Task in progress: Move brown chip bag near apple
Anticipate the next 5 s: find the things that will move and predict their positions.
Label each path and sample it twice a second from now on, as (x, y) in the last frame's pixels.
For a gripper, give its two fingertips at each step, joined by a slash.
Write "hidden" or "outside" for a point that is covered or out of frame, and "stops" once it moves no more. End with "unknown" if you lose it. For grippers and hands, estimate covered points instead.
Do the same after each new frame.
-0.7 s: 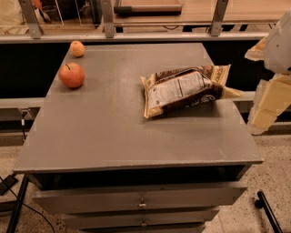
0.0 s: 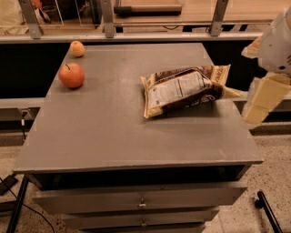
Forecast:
brown chip bag: (186, 90) (186, 90) (187, 89) (188, 88) (189, 87) (189, 87) (189, 86) (186, 71) (184, 55) (171, 50) (156, 53)
robot gripper: (248, 126)/(244, 54) (218, 108)/(219, 48) (203, 99)/(206, 52) (197, 95)/(199, 61) (191, 90)/(192, 70) (191, 89)/(191, 73) (191, 89)/(190, 76) (189, 72)/(188, 61) (187, 56)/(186, 45) (174, 51)/(173, 40) (157, 53)/(157, 42)

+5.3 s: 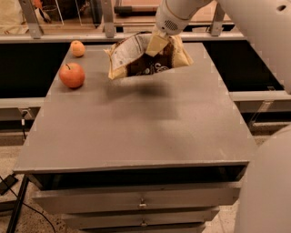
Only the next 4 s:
brown chip bag: (147, 56) (139, 57) (135, 58) (132, 61) (129, 63) (128, 63) (128, 63) (130, 67) (130, 67)
robot gripper: (148, 56)/(148, 45) (141, 56)/(140, 46) (136, 57)/(136, 47) (133, 59)/(133, 49) (130, 61)/(130, 51) (129, 62)/(129, 51) (129, 61)/(129, 50) (127, 69)/(130, 45) (127, 76)/(131, 41)

